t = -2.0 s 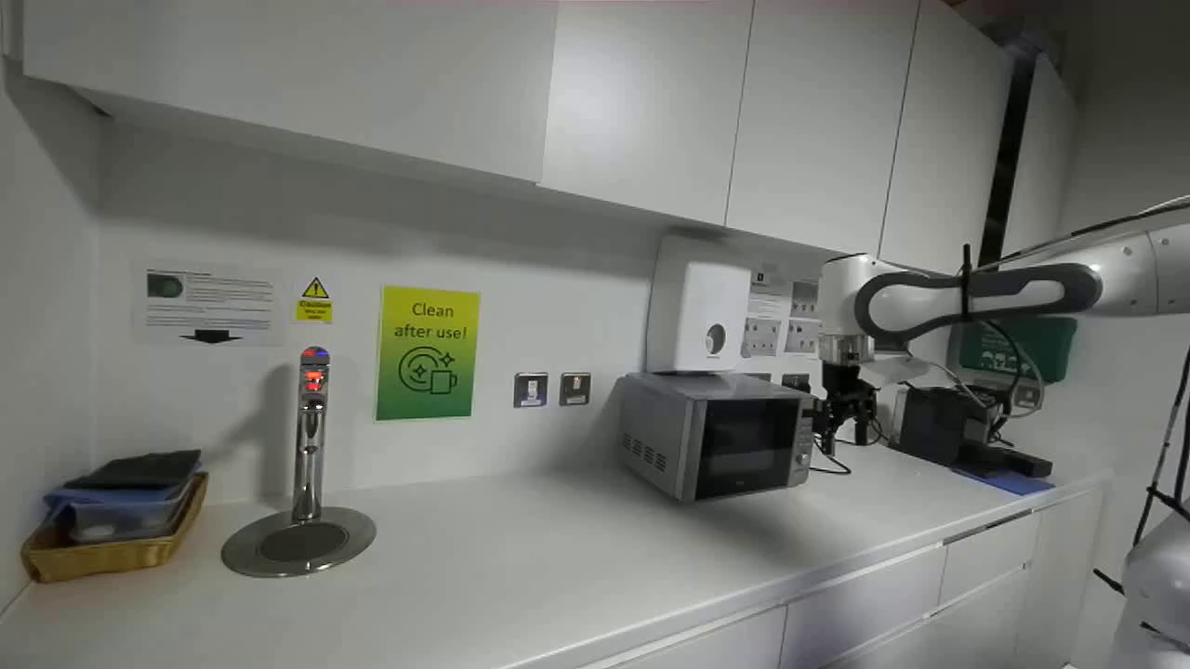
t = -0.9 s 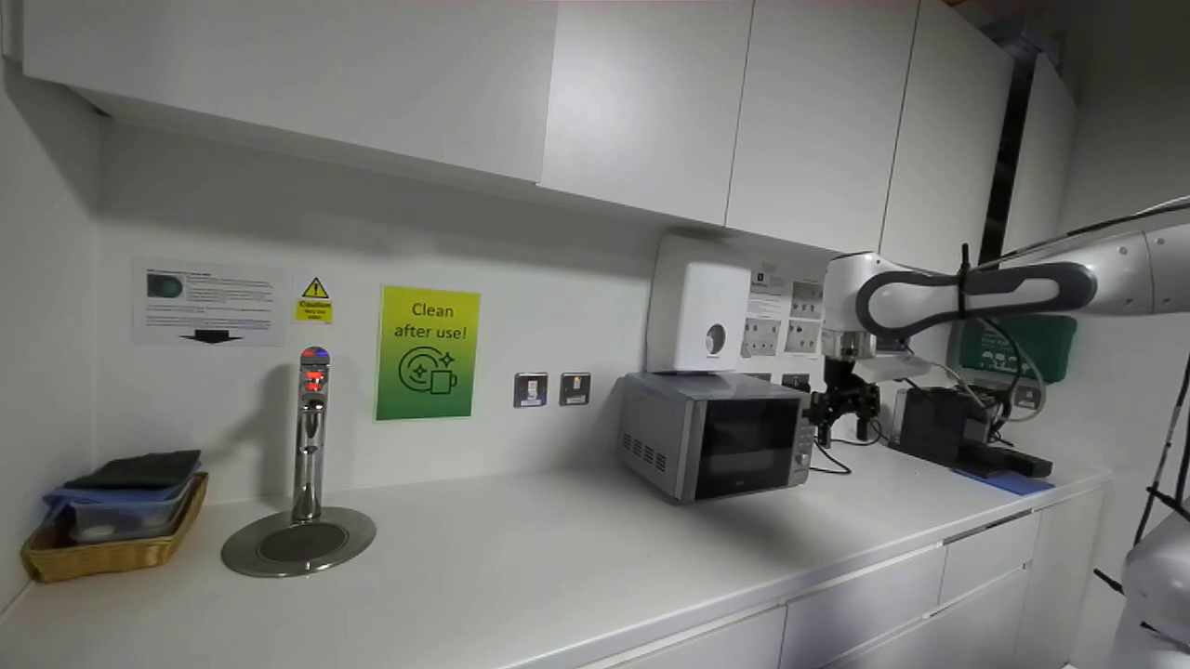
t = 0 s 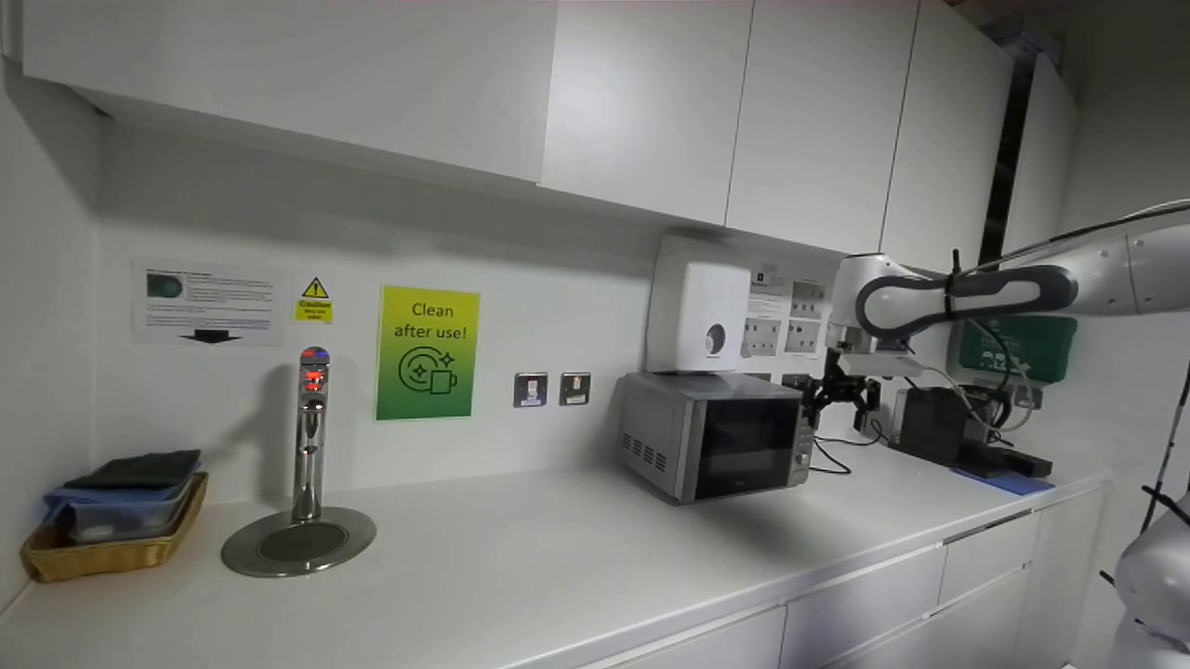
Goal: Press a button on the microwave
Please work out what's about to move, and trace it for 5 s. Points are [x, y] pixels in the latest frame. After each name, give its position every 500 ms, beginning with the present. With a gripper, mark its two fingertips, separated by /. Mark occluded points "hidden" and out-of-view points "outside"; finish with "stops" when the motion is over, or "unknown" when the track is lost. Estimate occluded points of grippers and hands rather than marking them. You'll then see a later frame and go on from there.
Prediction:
gripper: [856, 429]/[815, 429] [867, 427]/[824, 423] [874, 430]/[831, 422] [881, 438]/[838, 427] [882, 442]/[840, 427] [882, 440]/[844, 422] [879, 437]/[844, 417] [873, 441]/[840, 420] [861, 445]/[845, 435] stops

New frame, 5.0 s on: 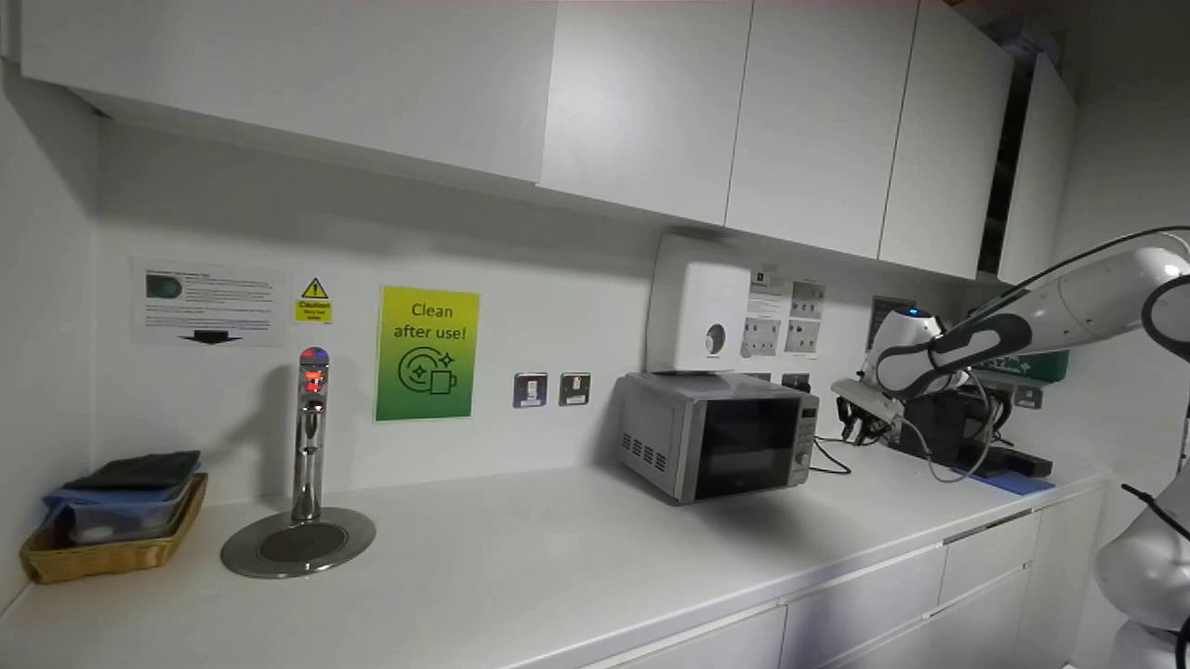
gripper: [856, 444]/[845, 438] [851, 442]/[850, 441] [849, 443]/[848, 443] [839, 443]/[839, 443] [832, 441]/[832, 441] [827, 440]/[826, 439] [822, 438]/[821, 438] [816, 436]/[816, 436] [810, 433]/[809, 433] stops

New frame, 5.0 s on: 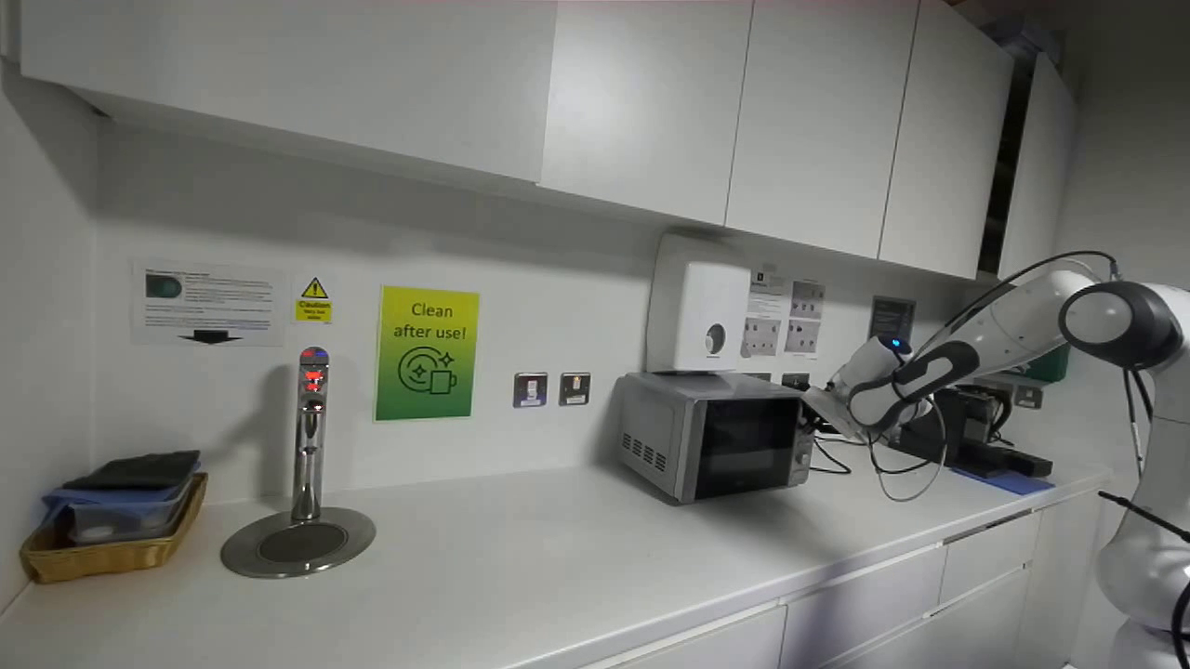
gripper: [804, 431]/[804, 431] [804, 433]/[804, 432] [804, 433]/[804, 432] [804, 433]/[804, 433] [803, 436]/[803, 436] [812, 438]/[811, 438] [827, 435]/[826, 435] [846, 434]/[846, 434] [869, 435]/[868, 435] [876, 429]/[876, 429] [879, 428]/[878, 428]

